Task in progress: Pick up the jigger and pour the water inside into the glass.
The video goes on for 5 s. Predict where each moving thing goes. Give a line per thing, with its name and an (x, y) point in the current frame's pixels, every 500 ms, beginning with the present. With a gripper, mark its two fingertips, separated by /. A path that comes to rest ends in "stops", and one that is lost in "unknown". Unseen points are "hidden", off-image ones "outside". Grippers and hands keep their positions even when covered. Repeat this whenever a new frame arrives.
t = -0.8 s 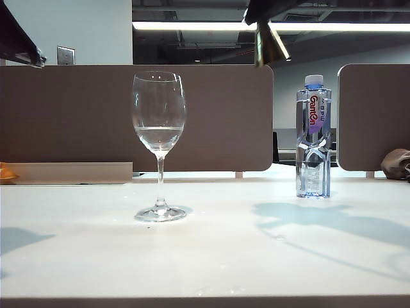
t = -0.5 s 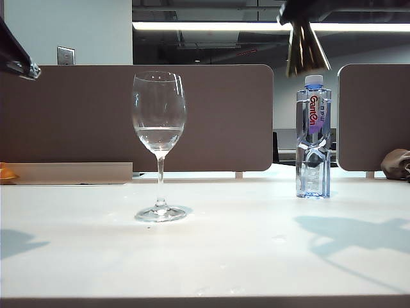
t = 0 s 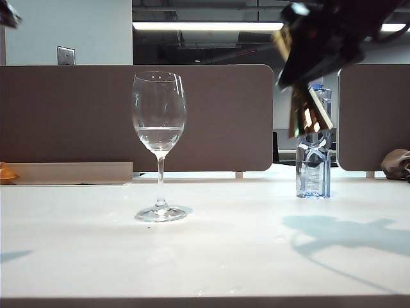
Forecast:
gold metal jigger: (300, 83) (257, 129) (252, 162) (251, 176) stops
robot's left gripper: (15, 20)/(15, 20) outside outside outside outside outside outside outside outside outside outside
robot's right gripper: (281, 88)/(287, 88) (243, 130)/(248, 130) (238, 174)/(243, 173) (231, 187)/(247, 185) (228, 167)/(257, 165) (267, 106)/(293, 109) (356, 50)/(357, 51) (394, 119)/(394, 119) (382, 94)/(383, 94) (370, 147)/(371, 147) (366, 154)/(369, 154)

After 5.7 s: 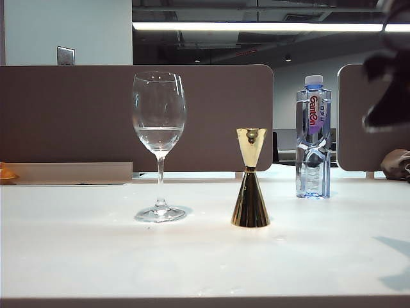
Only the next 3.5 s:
robot's right gripper: (371, 124)/(374, 124) outside outside outside outside outside outside unknown

